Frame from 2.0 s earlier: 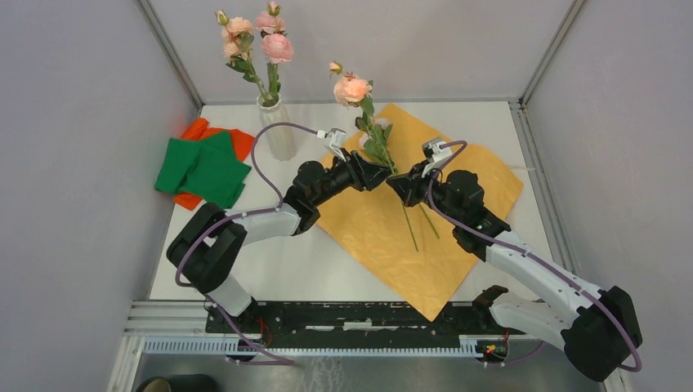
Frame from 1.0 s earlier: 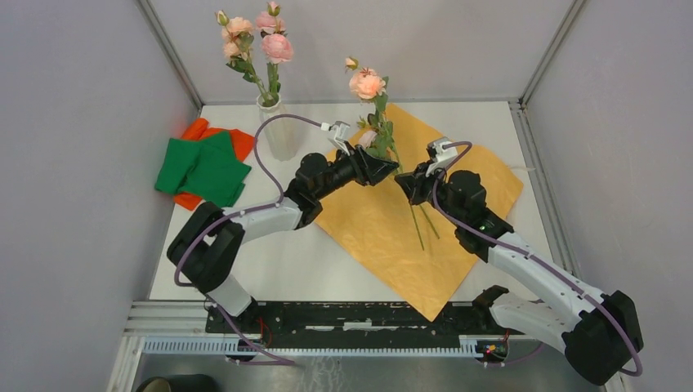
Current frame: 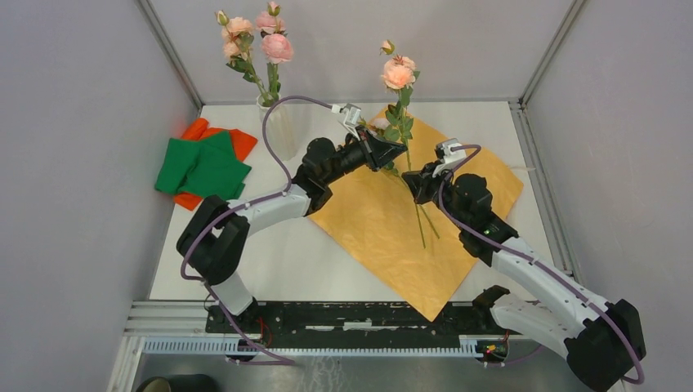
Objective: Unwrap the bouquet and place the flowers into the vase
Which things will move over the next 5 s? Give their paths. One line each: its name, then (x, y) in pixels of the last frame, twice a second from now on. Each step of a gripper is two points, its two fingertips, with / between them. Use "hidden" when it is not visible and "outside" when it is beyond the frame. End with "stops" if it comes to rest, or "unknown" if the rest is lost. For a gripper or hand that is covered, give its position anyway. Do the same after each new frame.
peach rose stem: (405, 132) (401, 134) (397, 136) (399, 135) (400, 137) (408, 135) (405, 138) (405, 137) (406, 133) (368, 103) (266, 41)
robot's left gripper: (407, 147)/(407, 147) (399, 148)/(399, 148) (393, 136)/(399, 139) (396, 147)/(404, 151) (395, 153)/(405, 158) (407, 153)/(414, 157) (405, 146)/(412, 151) (407, 147)/(414, 150) (414, 143)/(414, 143) (382, 120)/(382, 120) (264, 47)/(264, 47)
robot's right gripper: (403, 174)/(403, 174) (403, 176)/(403, 176) (403, 177)/(403, 177) (404, 179)/(404, 179) (407, 176)/(407, 176) (409, 177)/(409, 177) (407, 179)/(407, 179) (408, 179)/(408, 179) (407, 180)/(407, 180) (402, 183)/(424, 174) (403, 188)/(425, 180)

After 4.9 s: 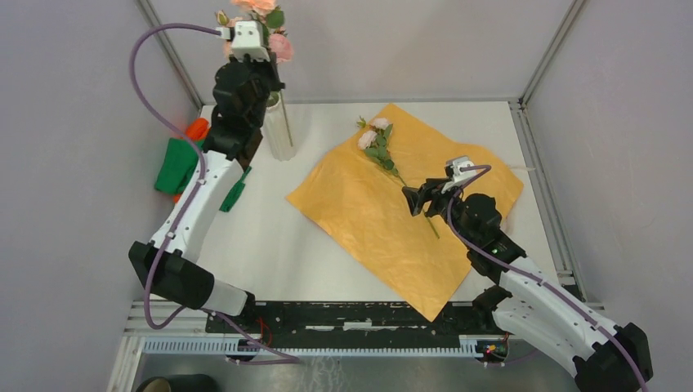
peach rose stem: (270, 45) (239, 9) (242, 9) (254, 48) (261, 64) (264, 71) stops
robot's left gripper: (274, 53)/(274, 53) (242, 15)/(242, 15) (247, 20)/(247, 20) (259, 61)/(259, 61) (255, 81)/(275, 78) (246, 81)/(277, 75) (226, 84)/(258, 74) (239, 121)/(269, 112) (295, 154)/(325, 154) (298, 161)/(327, 162) (307, 166)/(336, 169)
robot's right gripper: (403, 187)/(425, 179) (402, 189)/(423, 181) (402, 190)/(423, 181) (401, 191)/(422, 182) (400, 193)/(421, 184) (400, 195)/(421, 186) (399, 196)/(419, 188) (394, 183)/(415, 176) (405, 192)/(421, 187) (407, 196)/(412, 194) (407, 192)/(407, 192)

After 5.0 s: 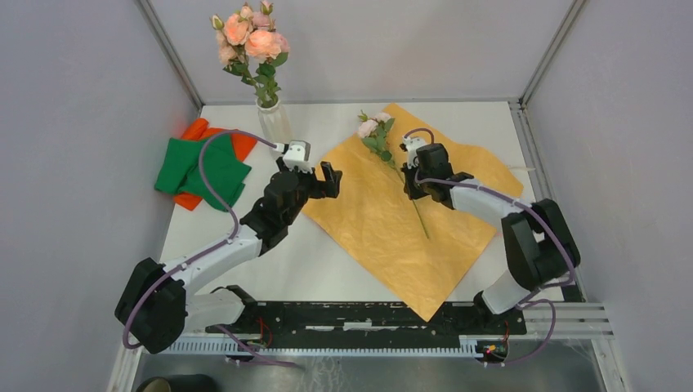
pale pink rose stem: (391, 161) (371, 119) (367, 128) (367, 133) (372, 131) (297, 53) (236, 45) (218, 43) (211, 38) (219, 38) (234, 52)
robot's left gripper: (312, 168)/(340, 171) (355, 163)/(370, 167) (376, 154)/(385, 161) (382, 147)/(385, 150) (386, 150)/(386, 150) (321, 67)/(321, 67) (217, 42)/(217, 42) (228, 48)/(228, 48) (220, 35)/(220, 35) (228, 37)/(228, 37) (244, 60)/(244, 60)
robot's right gripper: (406, 189)/(406, 189) (393, 167)/(393, 167) (391, 177)/(391, 177) (392, 184)/(392, 184) (389, 189)/(396, 183) (401, 184)/(417, 173) (398, 189)/(414, 179) (398, 191)/(414, 180) (399, 190)/(415, 179) (399, 192)/(415, 182) (399, 196)/(415, 185)

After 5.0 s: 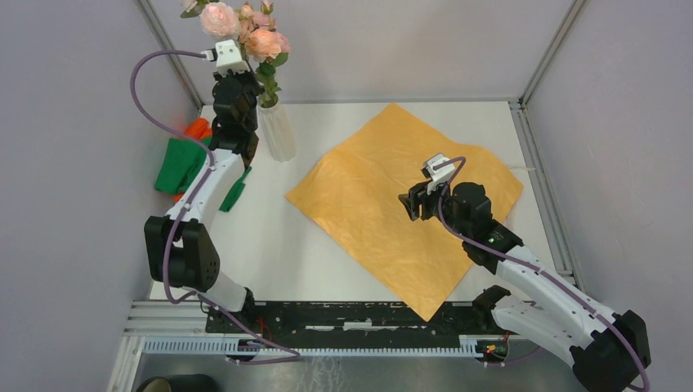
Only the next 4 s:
pale pink rose stem: (235, 53) (245, 63) (248, 69) (245, 76) (245, 80) stops
robot's left gripper: (246, 63)/(246, 63) (255, 75)/(255, 75) (261, 80)/(262, 80) (257, 92)/(268, 90) (254, 93)/(266, 90) (252, 107)/(274, 102) (259, 141)/(280, 136) (294, 168)/(314, 167) (321, 188)/(337, 188)
robot's right gripper: (399, 196)/(415, 185) (402, 197)/(418, 187) (402, 197)/(418, 187) (402, 197)/(418, 187) (401, 197)/(417, 187) (400, 198)/(416, 188) (395, 201)/(411, 191) (390, 211)/(405, 202) (383, 213)/(397, 205)

